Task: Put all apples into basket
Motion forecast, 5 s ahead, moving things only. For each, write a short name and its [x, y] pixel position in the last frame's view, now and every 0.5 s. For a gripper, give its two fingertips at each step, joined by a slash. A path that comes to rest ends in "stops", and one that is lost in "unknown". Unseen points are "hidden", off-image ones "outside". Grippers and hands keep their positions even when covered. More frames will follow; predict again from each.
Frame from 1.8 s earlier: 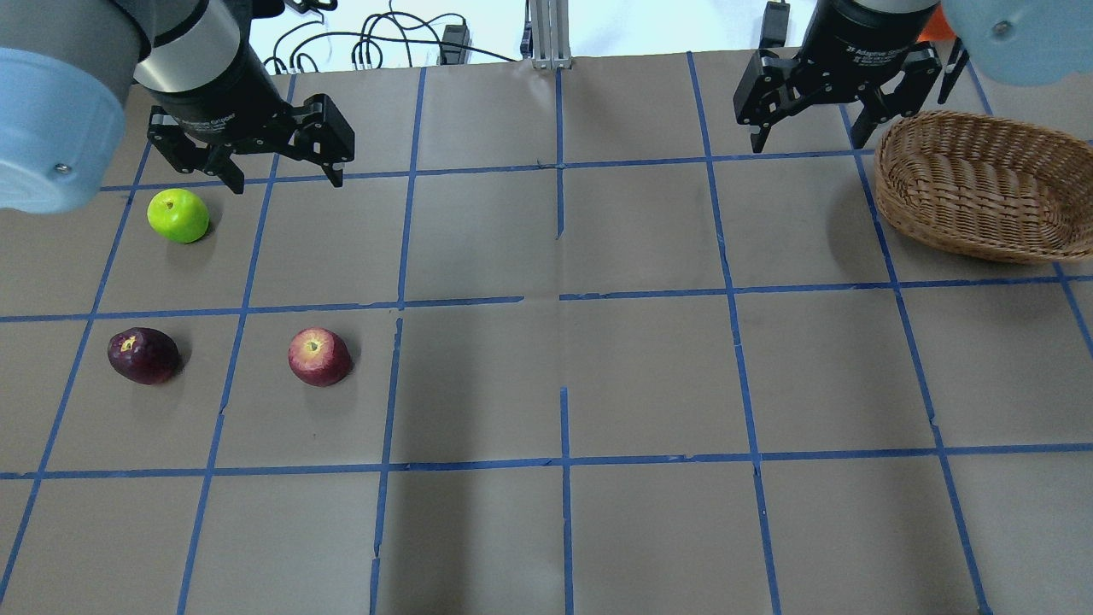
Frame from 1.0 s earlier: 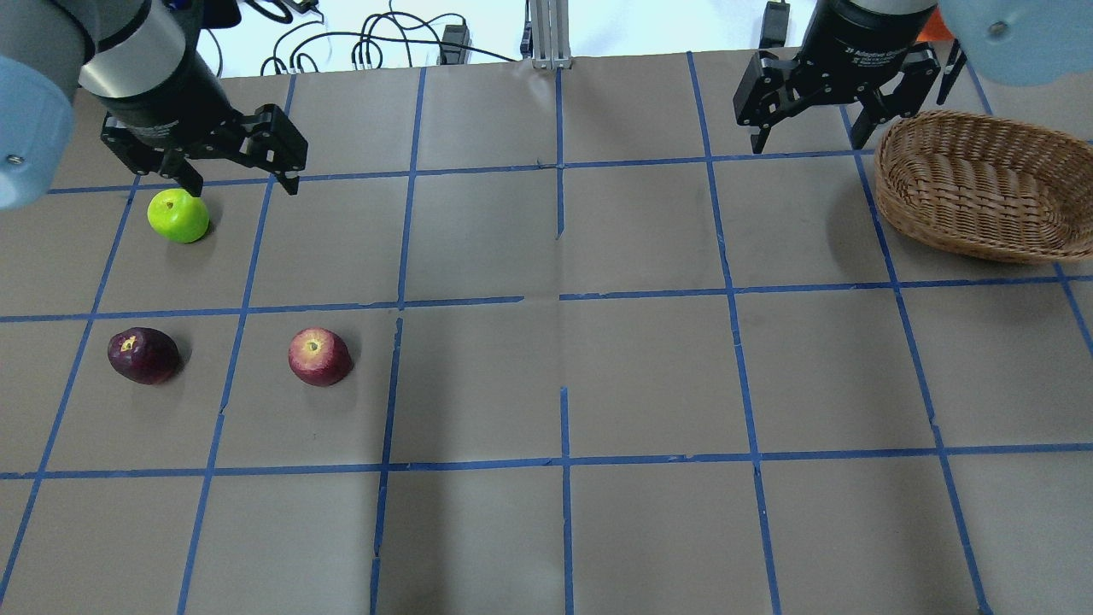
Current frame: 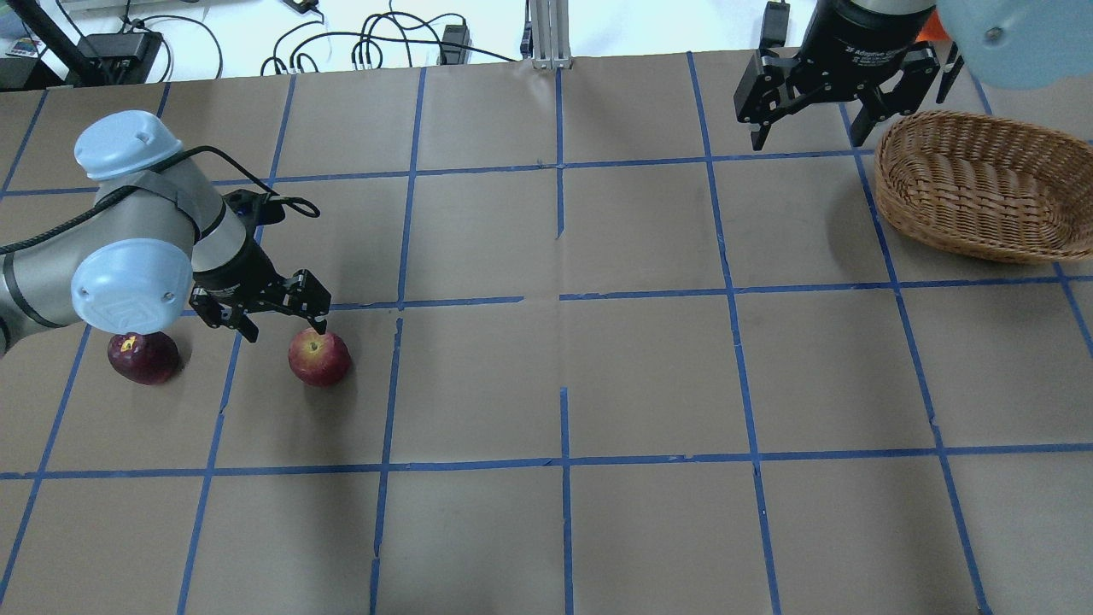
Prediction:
red apple: [319, 357] [319, 357] [319, 353] [403, 331] [504, 305] [548, 291] stops
robot's left gripper: [259, 336]/[321, 329] [288, 358]/[347, 350] [299, 362]/[349, 358] [352, 315]/[398, 300] [493, 309]/[537, 287] [533, 307]/[575, 283] [479, 253]/[535, 221] [318, 225]/[385, 210] [158, 255]/[225, 256] [102, 306]/[161, 312] [115, 344]/[170, 350]
robot's right gripper: [759, 144]/[850, 141] [759, 144]/[849, 141] [759, 144]/[850, 141] [759, 144]/[850, 141] [759, 144]/[850, 141] [759, 143]/[849, 140] [757, 144]/[848, 141] [687, 160]/[770, 162] [546, 212]/[617, 213] [529, 248]/[591, 250] [525, 275]/[584, 276]

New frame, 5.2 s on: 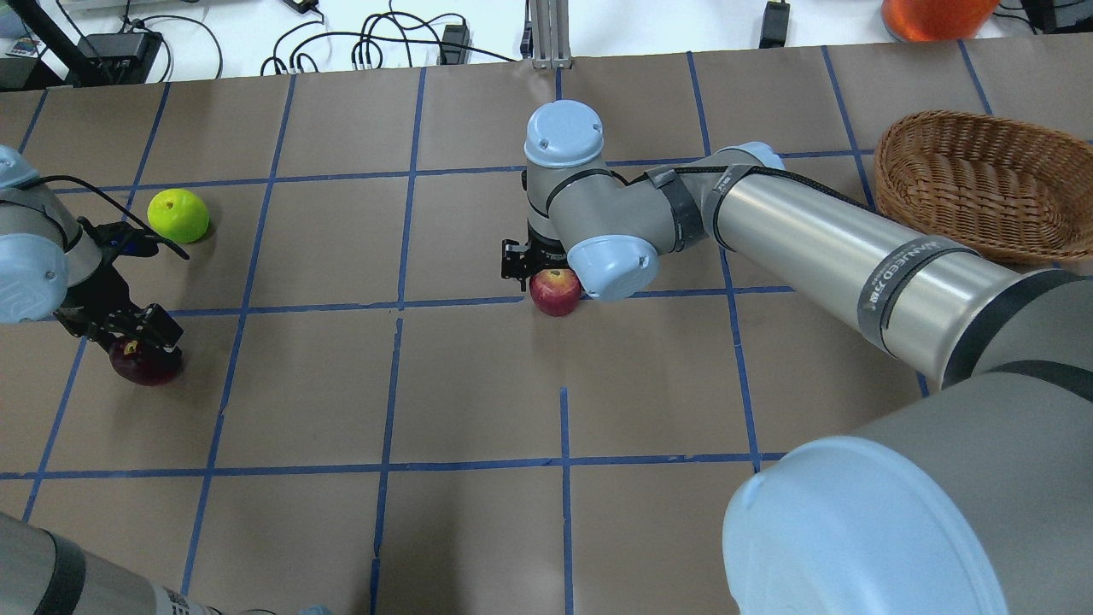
red apple: [555, 289] [591, 276] [799, 175] [990, 142] [1033, 178] [1030, 186] [1031, 176] stops
dark purple apple: [144, 355] [159, 349] [223, 304] [342, 261] [485, 263] [539, 274] [547, 281] stops
robot's left gripper: [120, 352]/[175, 358] [128, 356]/[171, 361] [169, 313]/[216, 311] [314, 269]/[363, 254] [484, 267]/[531, 253] [526, 291]/[572, 278] [521, 281]/[580, 262] [427, 226]/[486, 201] [229, 206]/[291, 195] [125, 194]/[184, 192] [136, 201]/[190, 201]
robot's right gripper: [527, 287]/[584, 286] [531, 264]/[581, 264] [727, 153]/[782, 151] [974, 143]/[1026, 131] [1036, 180]/[1083, 166] [1029, 162]/[1088, 145] [944, 132]/[1006, 117] [820, 142]/[882, 137] [622, 188]/[687, 193] [545, 254]/[609, 262] [531, 268]/[591, 278]

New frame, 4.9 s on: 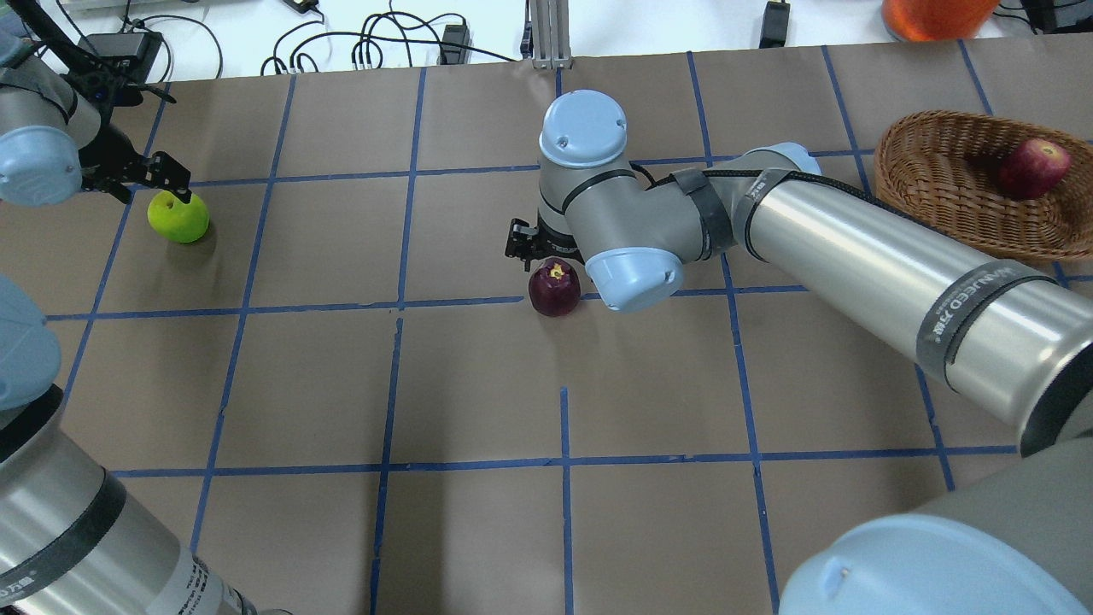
dark purple apple: [553, 287] [554, 288] [587, 258] [769, 176] [968, 170] [1030, 200] stops
green apple: [178, 215] [178, 215] [181, 212] [233, 213] [405, 232] [539, 270] [566, 291] stops
robot's left gripper: [131, 199]/[186, 199] [153, 215]/[205, 214] [162, 211]/[209, 211] [206, 214]/[258, 208] [374, 232]/[428, 219] [522, 272]/[575, 260] [535, 288]/[594, 276] [499, 253]/[564, 238] [363, 259]/[446, 248] [283, 250]/[373, 240] [246, 212]/[336, 200]
robot's right gripper: [532, 267]/[593, 277] [533, 287]/[589, 296] [543, 259]/[592, 268] [724, 174]/[778, 177] [969, 165]/[1023, 157] [1023, 192]/[1076, 177] [987, 163]/[1048, 150] [833, 147]/[899, 145] [630, 192]/[696, 199] [540, 262]/[601, 270] [535, 301]/[594, 306]

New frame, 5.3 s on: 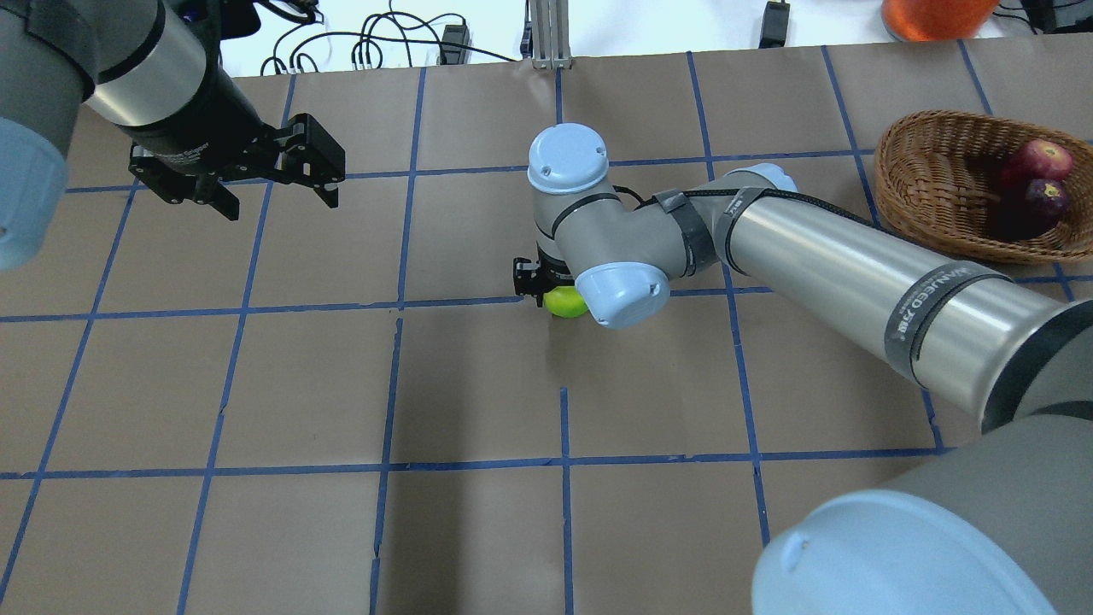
green apple: [569, 292] [720, 205] [871, 128] [977, 153] [973, 183] stops
robot's right gripper: [543, 302]/[599, 302] [649, 198]/[704, 199] [885, 140]/[941, 133] [970, 177]/[1021, 169] [971, 143]/[1036, 130] [788, 127]/[870, 121] [751, 144]/[844, 134] [759, 139]/[851, 125] stops

